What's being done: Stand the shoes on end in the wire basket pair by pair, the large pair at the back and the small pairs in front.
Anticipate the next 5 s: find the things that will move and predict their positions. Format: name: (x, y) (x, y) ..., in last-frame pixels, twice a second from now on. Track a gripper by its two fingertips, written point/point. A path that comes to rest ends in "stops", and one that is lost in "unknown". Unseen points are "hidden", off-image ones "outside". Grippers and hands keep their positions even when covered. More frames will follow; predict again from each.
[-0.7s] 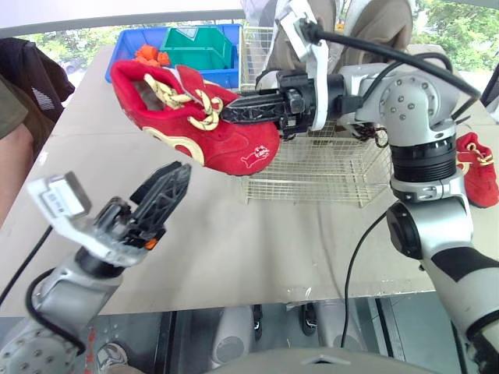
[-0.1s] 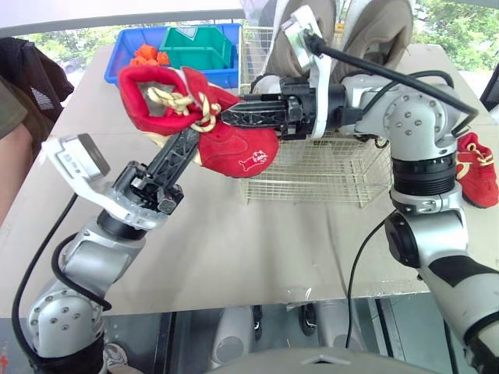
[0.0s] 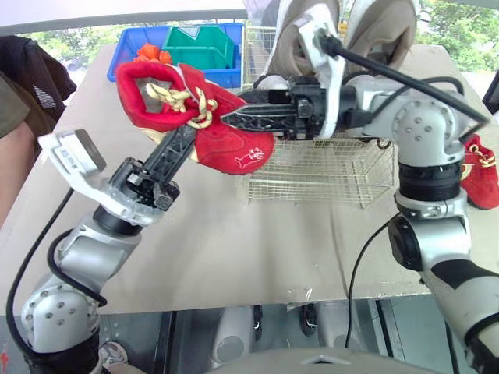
small red shoe with yellow laces: (196, 119) (233, 112) (271, 112) (282, 136) (292, 155) (299, 156) stops
small red shoe with yellow laces: (473, 171) (473, 171) (473, 171) (473, 171) (473, 171) (473, 171) (473, 171) (473, 171) (473, 178) (457, 93) (392, 106)
left gripper: (186, 121)/(195, 125) (220, 116)/(229, 128) (253, 111)/(262, 129) (253, 130)/(265, 155) (260, 150)/(274, 184) (298, 177)/(311, 221) (309, 176)/(322, 224) (310, 178)/(324, 226) (308, 176)/(321, 224) (298, 169)/(312, 213) (284, 159)/(297, 202)
right gripper: (234, 96)/(221, 118) (315, 117)/(303, 164) (377, 152)/(358, 203) (385, 157)/(365, 205) (404, 161)/(387, 207) (461, 165)/(471, 213) (478, 152)/(474, 187) (479, 145)/(476, 171) (485, 169)/(479, 177) (472, 107)/(463, 113) (411, 124)/(401, 129)

